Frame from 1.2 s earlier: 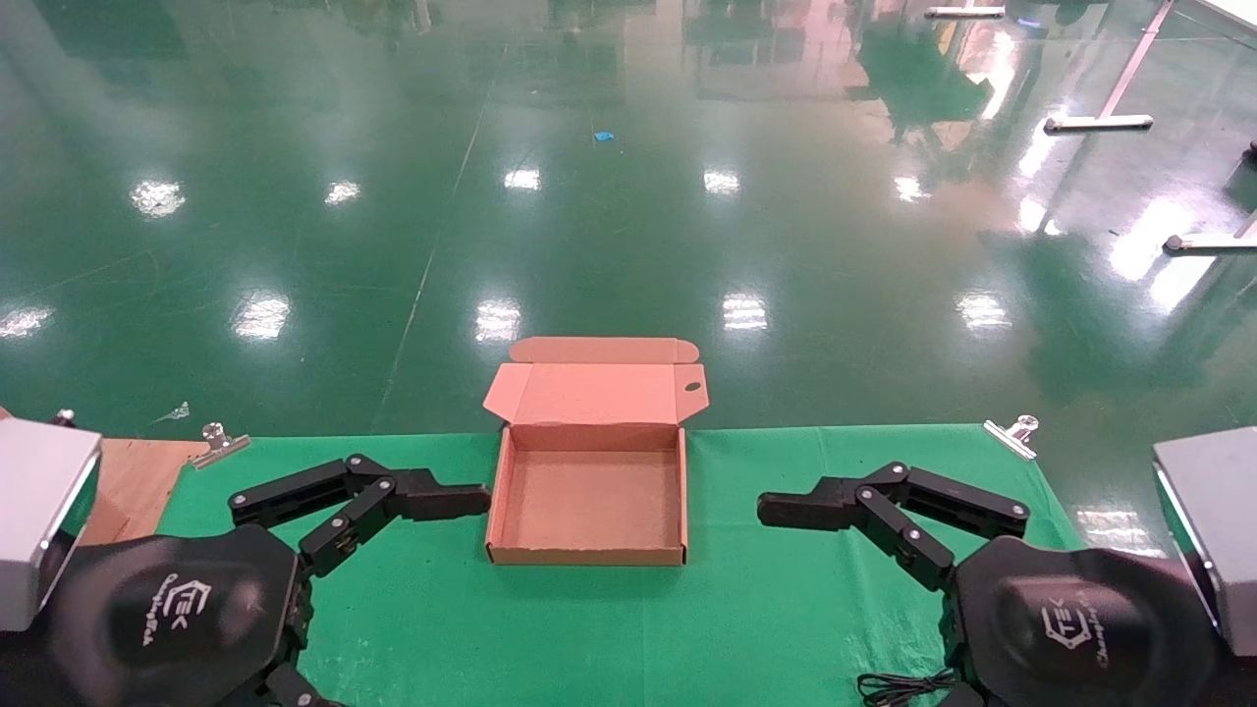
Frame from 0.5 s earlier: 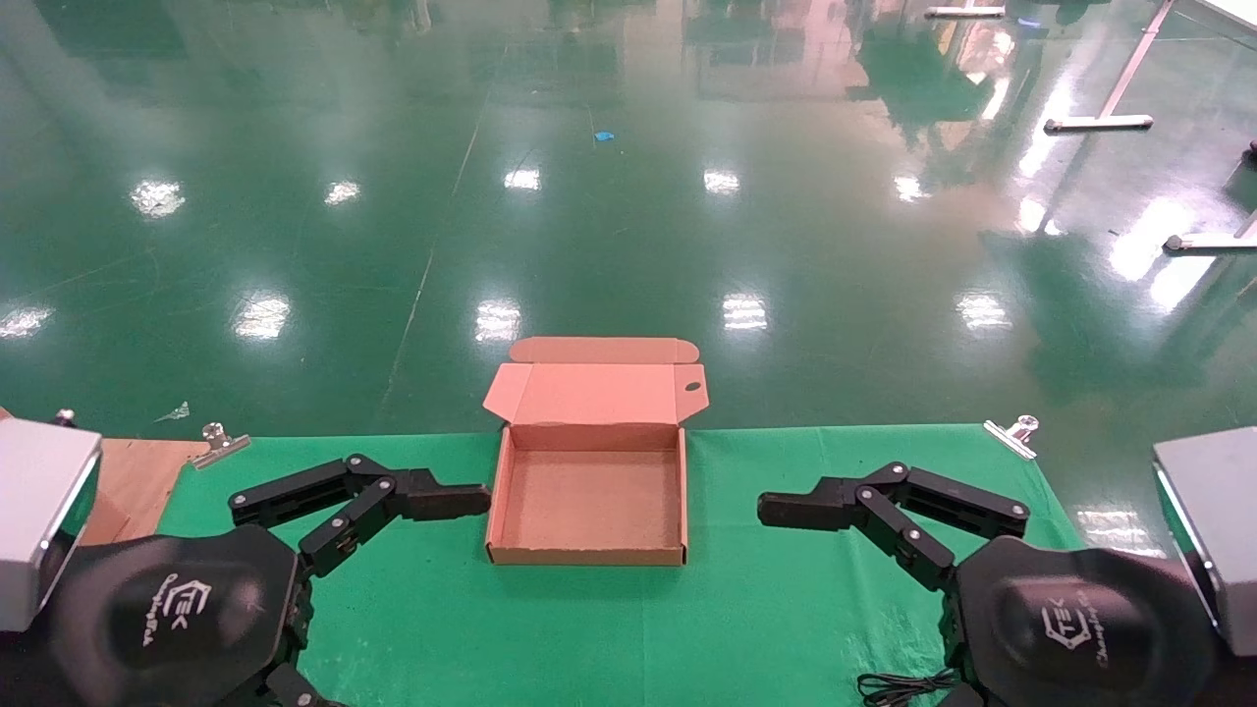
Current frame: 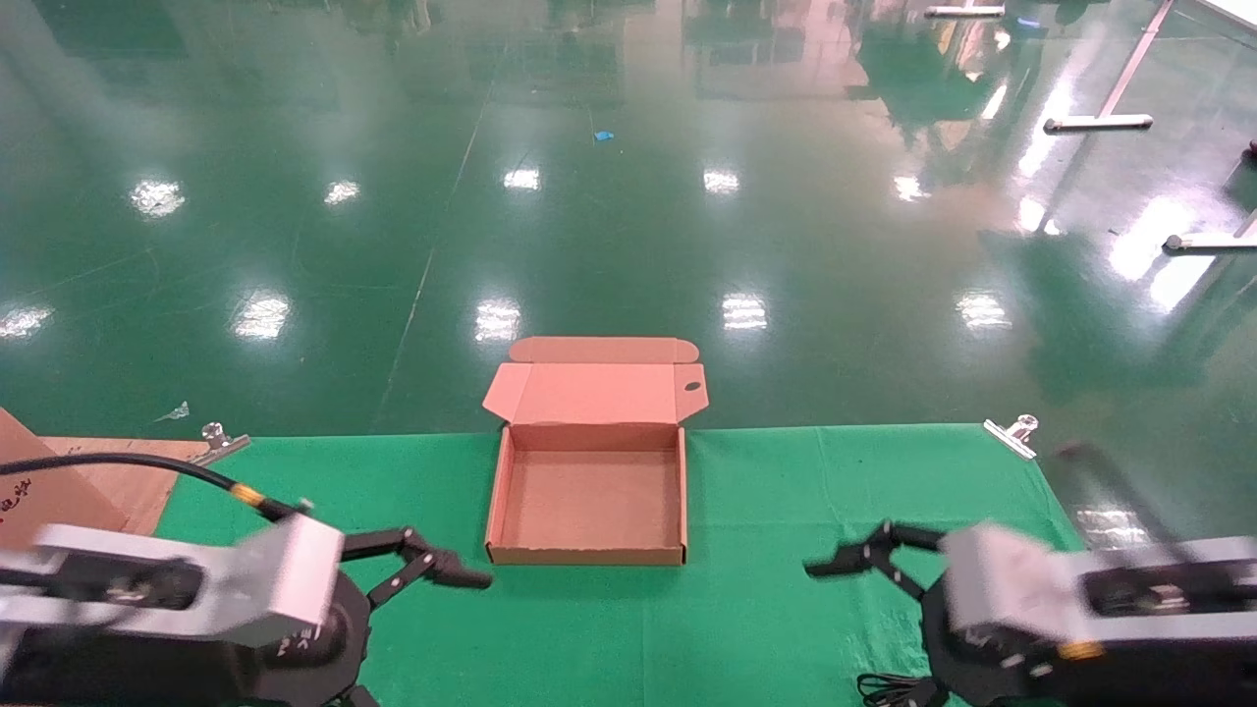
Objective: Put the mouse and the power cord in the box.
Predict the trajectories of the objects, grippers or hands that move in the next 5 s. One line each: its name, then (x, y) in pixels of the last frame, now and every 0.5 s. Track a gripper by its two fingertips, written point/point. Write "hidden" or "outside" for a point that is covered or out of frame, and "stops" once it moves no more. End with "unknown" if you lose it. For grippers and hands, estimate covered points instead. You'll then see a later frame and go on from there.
black wired mouse: hidden (1070, 656) (1070, 656) (1070, 656) (1070, 656) (1070, 656) (1064, 653) (933, 567) (731, 410) (682, 322) (682, 335)
black bundled power cord: hidden hidden hidden hidden hidden hidden hidden (389, 617) (454, 462) (497, 398) (563, 409)
robot's left gripper: outside/(474, 606) outside/(337, 650) outside/(320, 669) outside/(331, 680) outside/(328, 686) outside outside (356, 635)/(364, 611) (438, 408)/(441, 388) (471, 362)/(473, 343) (554, 413)/(555, 395)
robot's right gripper: outside/(816, 623) outside/(893, 622) outside/(886, 635) outside/(885, 651) outside/(892, 662) outside/(895, 688) outside/(898, 701) (853, 573)/(850, 564) (717, 417)/(715, 409) (638, 357)/(637, 350) (636, 346)/(635, 338)

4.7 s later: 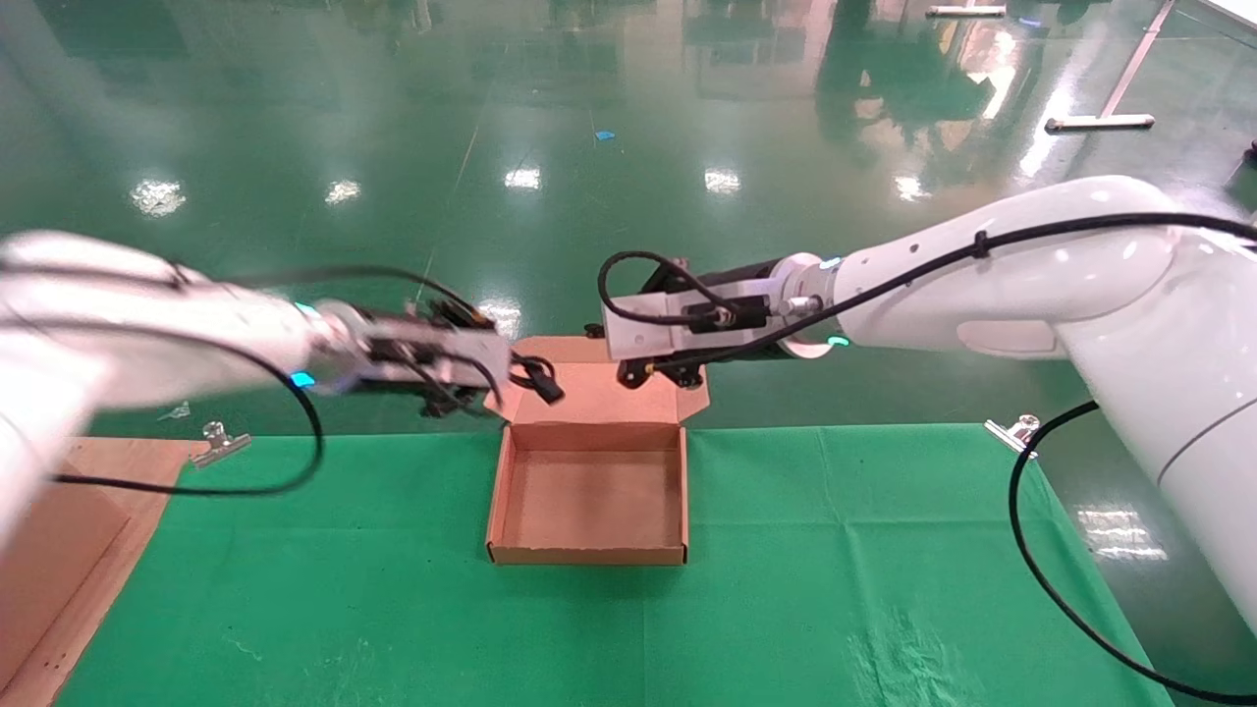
black wired mouse: (662, 287) (695, 367) (721, 414) (665, 430) (610, 452) (592, 488) (583, 505) stops
black bundled power cord: (515, 373) (595, 434) (613, 473) stops
robot's left gripper: (500, 376)/(501, 358) (577, 431)/(577, 412) (587, 439)/(586, 415) (543, 406)/(537, 363) (431, 397)/(412, 335) (404, 420)/(382, 351) (411, 417)/(388, 348) (446, 405)/(413, 333) (471, 409)/(434, 329) (482, 469)/(452, 367) (471, 660)/(469, 495)
robot's right gripper: (631, 351)/(629, 343) (646, 350)/(645, 342) (650, 371)/(649, 363) (603, 381)/(602, 373) (535, 433)/(533, 425) (566, 470)/(564, 462) (567, 484)/(564, 467) (552, 554)/(555, 504) (560, 594)/(580, 506) (623, 620)/(648, 503) outside/(753, 547)

